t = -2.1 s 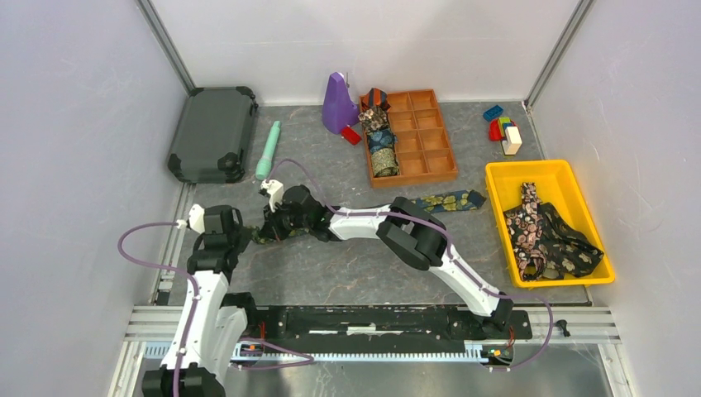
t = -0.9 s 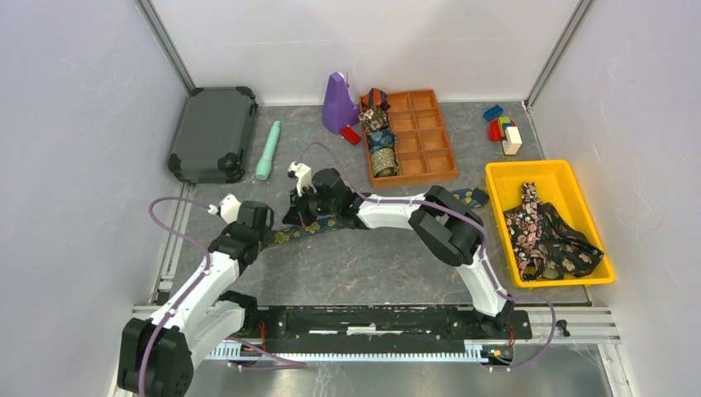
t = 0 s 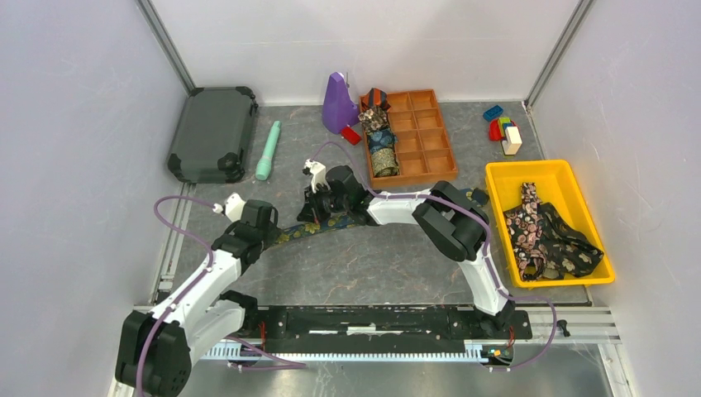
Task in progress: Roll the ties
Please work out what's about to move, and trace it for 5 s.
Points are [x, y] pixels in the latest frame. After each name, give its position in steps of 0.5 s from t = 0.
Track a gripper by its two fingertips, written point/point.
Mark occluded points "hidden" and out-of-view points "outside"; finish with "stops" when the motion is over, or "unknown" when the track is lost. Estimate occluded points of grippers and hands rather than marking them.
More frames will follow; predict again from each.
robot's left gripper: [270, 234]/[275, 228] [274, 233]/[274, 233] [275, 236]/[275, 236] [274, 238]/[274, 238] [265, 239]/[267, 237] [266, 242]/[267, 241] [266, 242]/[267, 241] [265, 243]/[268, 240] [254, 240]/[263, 231] [264, 240]/[270, 234] [268, 233]/[269, 232]
robot's right gripper: [298, 218]/[298, 218] [290, 219]/[290, 219] [268, 227]/[268, 227] [269, 234]/[269, 234] [271, 234]/[271, 234] [274, 235]/[274, 235] [277, 236]/[277, 236] [274, 236]/[274, 236] [278, 230]/[278, 230] stops

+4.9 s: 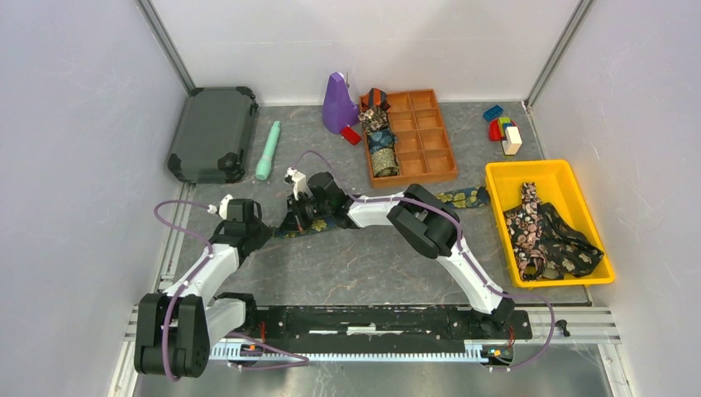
robot's right gripper: [281, 228]/[281, 228] [289, 229]/[289, 229] [280, 234]/[280, 233] [277, 233]/[277, 233] [274, 233]/[274, 233] [268, 231]/[268, 231] [267, 226]/[267, 226] [284, 223]/[284, 223] [288, 219]/[288, 219] [287, 222]/[288, 222] [275, 222]/[276, 221]

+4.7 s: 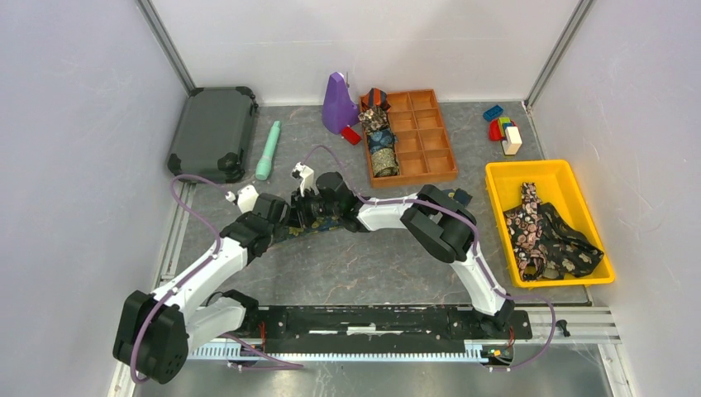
robot's left gripper: [276, 231]/[276, 231] [277, 236]/[277, 236] [278, 235]/[278, 235] [267, 240]/[278, 232] [255, 236]/[269, 225] [261, 243]/[271, 234] [264, 243]/[272, 236] [269, 240]/[270, 238] [268, 238]/[270, 236] [267, 233]/[269, 232] [265, 232]/[267, 231]

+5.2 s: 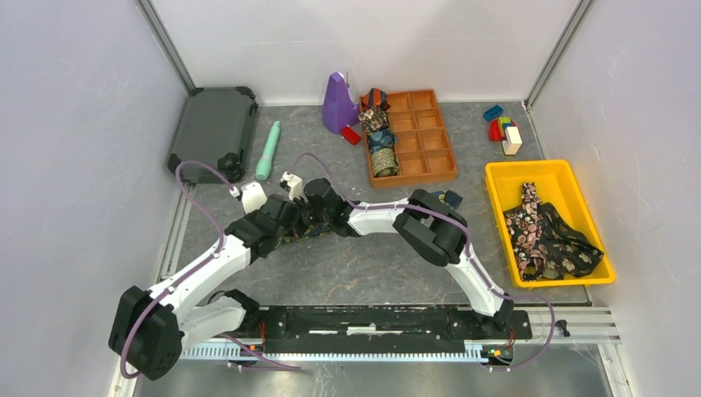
blue and yellow floral tie: [368, 215] [379, 214] [385, 212] [388, 212] [390, 212] [390, 212] [390, 212] [387, 213] stops
robot's left gripper: [268, 230]/[271, 229] [284, 227]/[287, 226] [293, 227]/[295, 227] [303, 226]/[306, 225] [306, 227]/[312, 226] [309, 229]/[315, 229] [307, 230]/[318, 230] [307, 229]/[324, 227] [306, 227]/[311, 226] [301, 238]/[304, 237] [306, 238]/[309, 238]
robot's right gripper: [275, 232]/[275, 232] [294, 232]/[294, 232] [303, 222]/[303, 222] [315, 212]/[315, 212] [310, 213]/[310, 213] [307, 221]/[308, 220] [309, 224]/[309, 224] [309, 224]/[309, 224] [307, 228]/[307, 228] [307, 228]/[307, 228] [308, 225]/[314, 221]

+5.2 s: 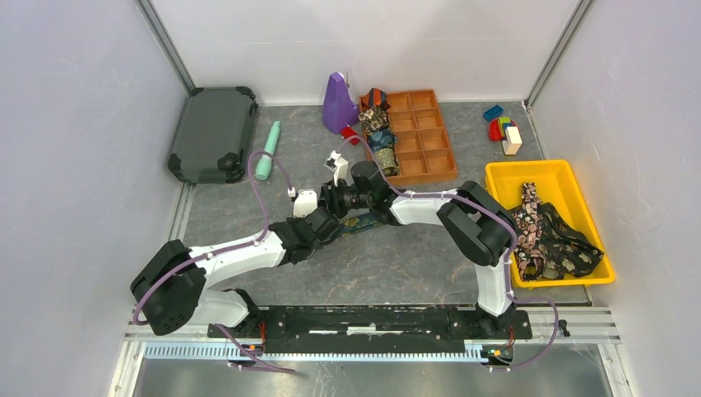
blue and yellow floral tie: [383, 213] [383, 213] [381, 213] [379, 213] [376, 213] [374, 213] [373, 213] [370, 213] stops
robot's left gripper: [307, 237]/[309, 237] [307, 237]/[310, 237] [308, 238]/[310, 238] [297, 240]/[313, 238] [281, 245]/[294, 239] [290, 241]/[298, 235] [295, 235]/[298, 233] [291, 233]/[291, 232] [281, 233]/[281, 233] stops
robot's right gripper: [309, 217]/[316, 212] [318, 235]/[326, 231] [315, 234]/[321, 231] [316, 233]/[316, 233] [313, 231]/[313, 231] [313, 228]/[313, 228] [312, 225]/[312, 225] [308, 222]/[314, 218] [310, 218]/[315, 214] [310, 229]/[313, 226] [297, 232]/[298, 231]

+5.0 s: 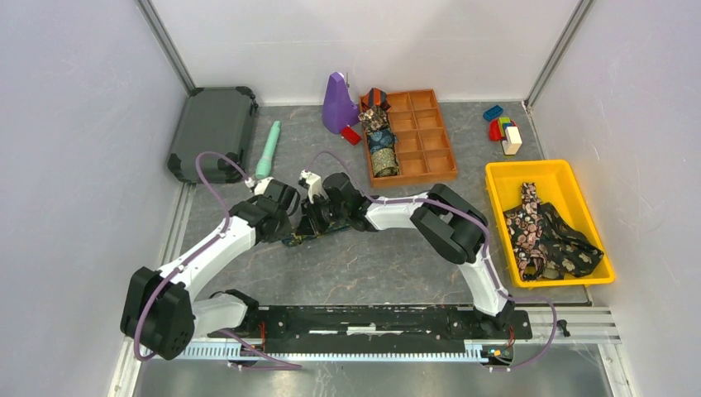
robot's left gripper: [283, 234]/[284, 234] [288, 230]/[289, 230] [297, 229]/[298, 229] [302, 230]/[303, 230] [303, 229]/[307, 228] [301, 232]/[308, 230] [298, 233]/[314, 230] [290, 229]/[307, 226] [284, 244]/[297, 241] stops
robot's right gripper: [297, 232]/[298, 231] [296, 234]/[297, 233] [302, 234]/[303, 233] [315, 223]/[316, 222] [313, 222]/[314, 220] [302, 221]/[304, 220] [302, 223]/[304, 222] [300, 226]/[301, 225] [301, 228]/[303, 227] [299, 225]/[301, 223] [293, 222]/[295, 220]

